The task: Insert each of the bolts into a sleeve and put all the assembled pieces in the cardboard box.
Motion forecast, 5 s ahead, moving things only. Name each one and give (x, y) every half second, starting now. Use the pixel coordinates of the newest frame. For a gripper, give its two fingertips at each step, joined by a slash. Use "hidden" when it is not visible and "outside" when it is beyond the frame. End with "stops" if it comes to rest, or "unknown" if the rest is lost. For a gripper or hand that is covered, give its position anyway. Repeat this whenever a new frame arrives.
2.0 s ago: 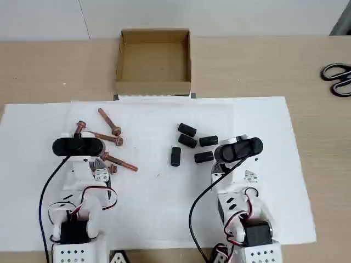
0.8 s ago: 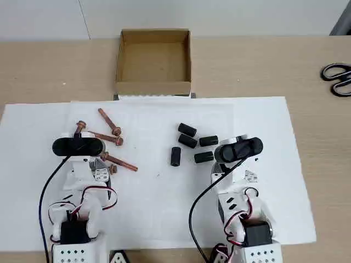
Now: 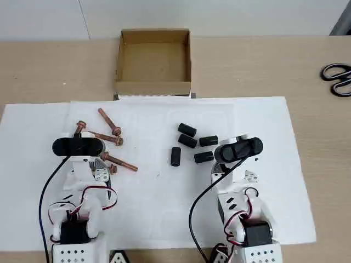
left gripper: (89, 149)/(95, 149) (89, 149)/(95, 149) (89, 149)/(95, 149) (89, 149)/(95, 149) (89, 149)/(95, 149) (95, 149)/(113, 150) (101, 157)/(121, 162) (98, 152)/(119, 154) (79, 152)/(100, 149) (70, 155)/(90, 150) (71, 156)/(90, 150)
right gripper: (220, 155)/(226, 153) (220, 155)/(226, 153) (220, 155)/(225, 153) (229, 147)/(235, 146) (243, 153)/(249, 152) (247, 127)/(254, 127) (223, 132)/(232, 132) (195, 147)/(209, 144) (178, 158)/(195, 155) (167, 155)/(184, 151) (163, 158)/(181, 153)

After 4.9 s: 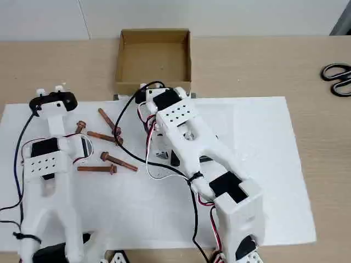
black cylindrical sleeve: (175, 157) (175, 157) (175, 157) (174, 157) (194, 143) (227, 149) (249, 161) (255, 165) stops
left gripper: (70, 155)/(90, 150) (72, 158)/(91, 153) (73, 161)/(92, 156) (73, 162)/(93, 156) (66, 151)/(86, 145) (76, 143)/(96, 139) (70, 133)/(89, 133) (63, 129)/(78, 133) (68, 131)/(81, 136) (72, 134)/(80, 136) (71, 129)/(79, 132)
right gripper: (163, 157)/(181, 152) (163, 159)/(182, 154) (165, 159)/(181, 154) (167, 158)/(179, 155) (188, 144)/(199, 141) (221, 148)/(232, 147) (243, 159)/(255, 160) (250, 163)/(261, 164) stops

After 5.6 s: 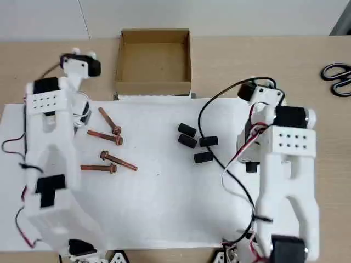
black cylindrical sleeve: (251, 164) (249, 157) hidden hidden hidden hidden hidden hidden hidden hidden hidden
copper-colored bolt: hidden (72, 119) (74, 132) (96, 144) (126, 154) (146, 162) (150, 158) (159, 163) (167, 176) (169, 181) hidden
left gripper: (70, 124)/(77, 127) (69, 113)/(78, 114) (68, 122)/(80, 120) (88, 134)/(100, 131) (116, 144)/(128, 141) (136, 151)/(148, 148) (141, 149)/(154, 146) (151, 155)/(163, 153) (157, 167)/(169, 169) (161, 172)/(170, 179) (155, 166)/(171, 183)
right gripper: (246, 162)/(257, 164) (243, 157)/(255, 156) (229, 165)/(241, 162) (205, 173)/(217, 168) (179, 179)/(191, 173) (167, 182)/(178, 175) (167, 182)/(178, 175) (166, 182)/(177, 176) (167, 185)/(178, 178) stops

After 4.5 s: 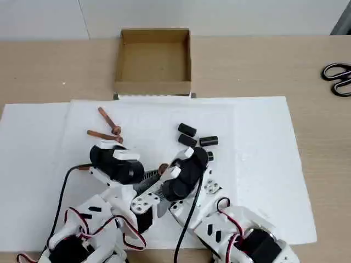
copper-colored bolt: (169, 181) hidden hidden hidden hidden hidden hidden (165, 55) (167, 63) hidden hidden
left gripper: (161, 172)/(171, 180) (155, 166)/(171, 184) (137, 160)/(154, 177) (113, 155)/(124, 164) (88, 150)/(94, 150) stops
right gripper: (168, 186)/(179, 179) (167, 185)/(178, 178) (173, 179)/(184, 173) (182, 170)/(193, 164) (191, 162)/(202, 156) (181, 127)/(192, 123) (171, 93)/(181, 90) (161, 59)/(171, 56) (163, 66)/(173, 64) (168, 68)/(179, 65) (172, 71)/(186, 68)

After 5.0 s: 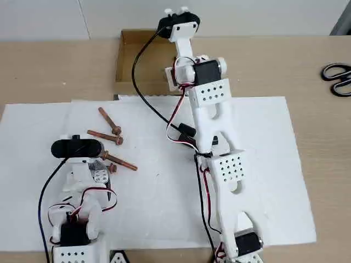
black cylindrical sleeve: (188, 141) (188, 141) (188, 141) hidden (188, 141) (188, 141) (188, 141) (189, 142) (199, 142) (226, 162) (243, 177)
left gripper: (88, 150)/(94, 150) (88, 150)/(94, 150) (88, 150)/(94, 150) (88, 150)/(94, 150) (88, 150)/(94, 150) (88, 150)/(94, 150) (88, 150)/(94, 150) (88, 150)/(94, 150) (88, 150)/(94, 150) (81, 151)/(94, 152) (79, 149)/(94, 154)
right gripper: (172, 71)/(186, 68) (163, 83)/(179, 78) (171, 110)/(183, 102) (179, 135)/(189, 125) (182, 144)/(191, 133) (183, 145)/(191, 134) (184, 146)/(191, 136) (186, 147)/(192, 138) (194, 146)/(201, 137) (221, 164)/(230, 158) (237, 178)/(248, 173)

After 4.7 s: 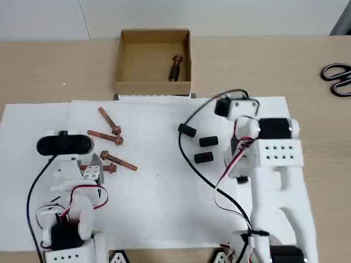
black cylindrical sleeve: (241, 176) (244, 177) (247, 178) (249, 179) (249, 179) (249, 179) (249, 179) (249, 179) (249, 179) (243, 171) (239, 163)
left gripper: (76, 152)/(95, 153) (81, 147)/(94, 154) (86, 141)/(92, 155) (91, 134)/(92, 152) (96, 125)/(98, 141) (104, 131)/(106, 146) (106, 133)/(107, 145) (107, 131)/(108, 141) (109, 129)/(109, 136) (105, 130)/(110, 136) (100, 124)/(109, 127)
right gripper: (235, 178)/(246, 173) (238, 178)/(249, 174) (241, 178)/(252, 175) (243, 179)/(254, 175) (243, 179)/(254, 175) (243, 179)/(254, 175) (243, 179)/(254, 175) (243, 179)/(254, 175) (243, 179)/(254, 175) (237, 173)/(249, 170) (234, 166)/(246, 163)

